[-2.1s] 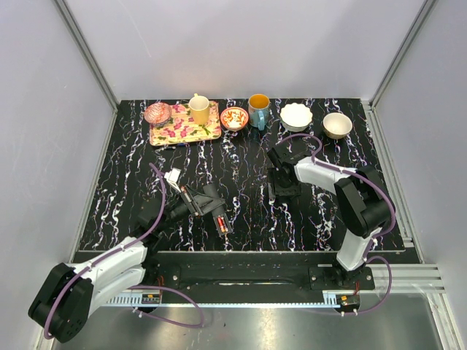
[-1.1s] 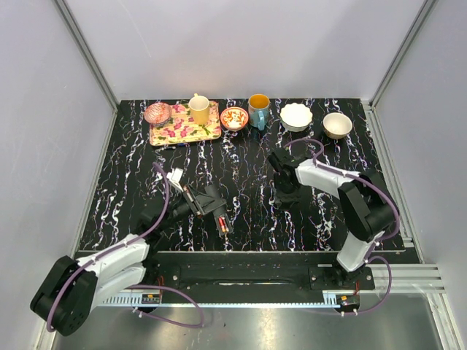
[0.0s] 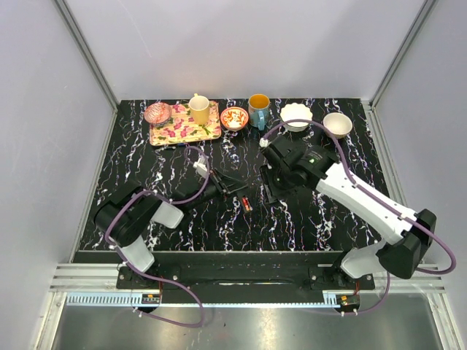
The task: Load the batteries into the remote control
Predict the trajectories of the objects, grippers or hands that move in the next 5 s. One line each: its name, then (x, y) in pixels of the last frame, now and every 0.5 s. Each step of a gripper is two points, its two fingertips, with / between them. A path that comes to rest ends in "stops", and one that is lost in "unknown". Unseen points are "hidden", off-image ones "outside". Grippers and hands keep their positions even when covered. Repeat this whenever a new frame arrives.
black remote control with batteries: (242, 195) (247, 193) (247, 193) (247, 193) (248, 194) (248, 194) (248, 194) (249, 195) stops
black battery cover: (272, 197) (260, 200) (256, 201) (255, 202) (255, 202) (255, 202) (255, 202) (255, 203) (257, 205) stops
right gripper: (269, 202)/(278, 200) (257, 206)/(267, 203) (254, 208)/(264, 204) (252, 208)/(262, 204) (252, 208)/(261, 204) (252, 208)/(261, 204) (252, 208)/(261, 204) (252, 208)/(261, 204) (251, 208)/(262, 205) (250, 208)/(263, 204) (247, 208)/(266, 204)

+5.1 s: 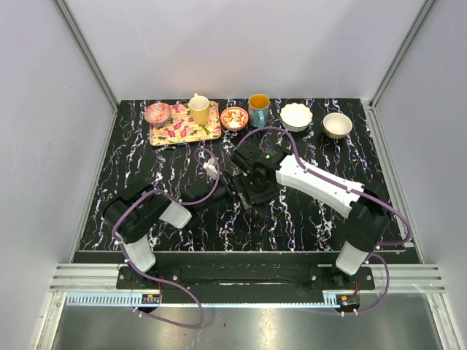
right gripper: (246, 209)/(266, 203) (258, 196)/(274, 193) (273, 181)/(283, 180) (266, 184)/(274, 187) (259, 186)/(264, 195) (260, 193)/(264, 201) (258, 197)/(264, 203) (256, 198)/(263, 204) (254, 200)/(262, 205) (251, 201)/(260, 205) (249, 202)/(258, 205)

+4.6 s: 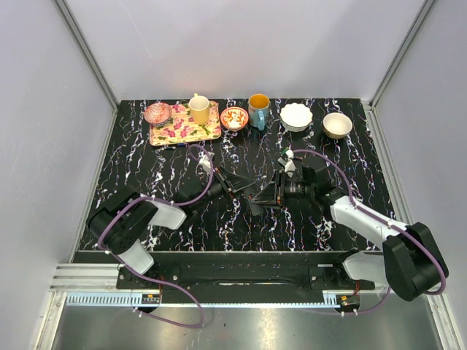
black remote control with batteries: (250, 195) (250, 194) (250, 194) (250, 196) (250, 200) (250, 200) (249, 204) (244, 200) (231, 189) (216, 189) (208, 192)
black battery cover: (256, 206) (255, 208) (253, 209) (252, 211) (253, 215) (255, 215) (253, 227) (240, 252) (237, 259) stops
left gripper: (255, 184)/(250, 180) (256, 184)/(251, 180) (257, 185)/(252, 181) (256, 186)/(251, 183) (255, 189)/(250, 186) (255, 190)/(250, 187) (256, 196)/(251, 191) (253, 191)/(247, 187) (237, 180)/(229, 177) (222, 180)/(213, 176) (214, 183)/(204, 180)
right gripper: (250, 201)/(260, 205) (249, 202)/(258, 206) (248, 203)/(256, 206) (247, 205)/(255, 208) (248, 208)/(256, 211) (249, 209)/(257, 211) (250, 204)/(256, 209) (252, 198)/(258, 203) (256, 217)/(267, 219) (244, 243)/(256, 241) (233, 257)/(246, 253)

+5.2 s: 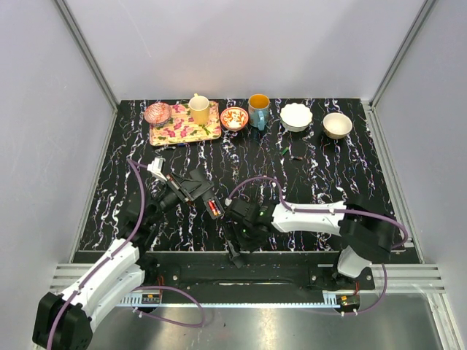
black battery cover: (237, 259) (237, 259) (237, 259) (239, 254) (259, 211) (274, 193) stops
left gripper: (213, 185)/(203, 182) (212, 186)/(201, 183) (211, 185)/(200, 182) (212, 184)/(201, 182) (212, 185)/(202, 182) (212, 186)/(202, 183) (211, 190)/(202, 186) (211, 192)/(202, 189) (213, 195)/(204, 191) stops
right gripper: (232, 259)/(246, 254) (232, 262)/(247, 258) (234, 262)/(244, 258) (235, 257)/(244, 253) (254, 212)/(263, 214) (266, 184)/(278, 198) (261, 178)/(280, 198) (261, 193)/(281, 194) (263, 200)/(281, 195) (265, 199)/(278, 195) (266, 196)/(277, 195)

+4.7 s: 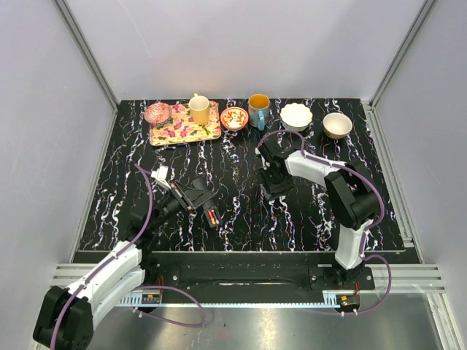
right gripper: (267, 198)/(277, 195) (265, 194)/(278, 195) (274, 192)/(285, 202) (267, 177)/(289, 199) (267, 187)/(286, 189) (266, 193)/(284, 190) (265, 196)/(282, 194) (263, 194)/(282, 194) (265, 193)/(279, 194) stops

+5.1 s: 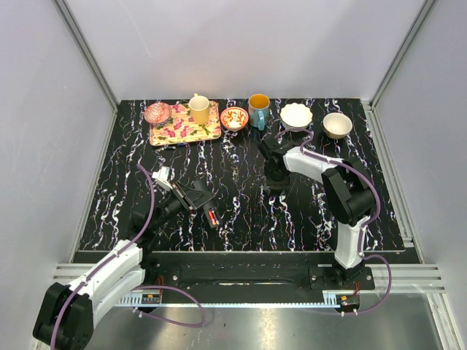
black remote control with batteries: (207, 203) (211, 201) (219, 195) (233, 185) (240, 183) stops
black battery cover: (271, 191) (276, 196) (277, 200) (265, 201) (255, 198) (252, 197) stops
left gripper: (215, 195)/(205, 192) (218, 193)/(210, 189) (227, 187)/(219, 183) (241, 178)/(233, 174) (245, 177)/(238, 173) stops
right gripper: (266, 193)/(277, 195) (272, 200)/(282, 200) (274, 207)/(284, 204) (263, 208)/(273, 204) (254, 205)/(263, 201) (250, 204)/(260, 199) (248, 202)/(257, 198) stops

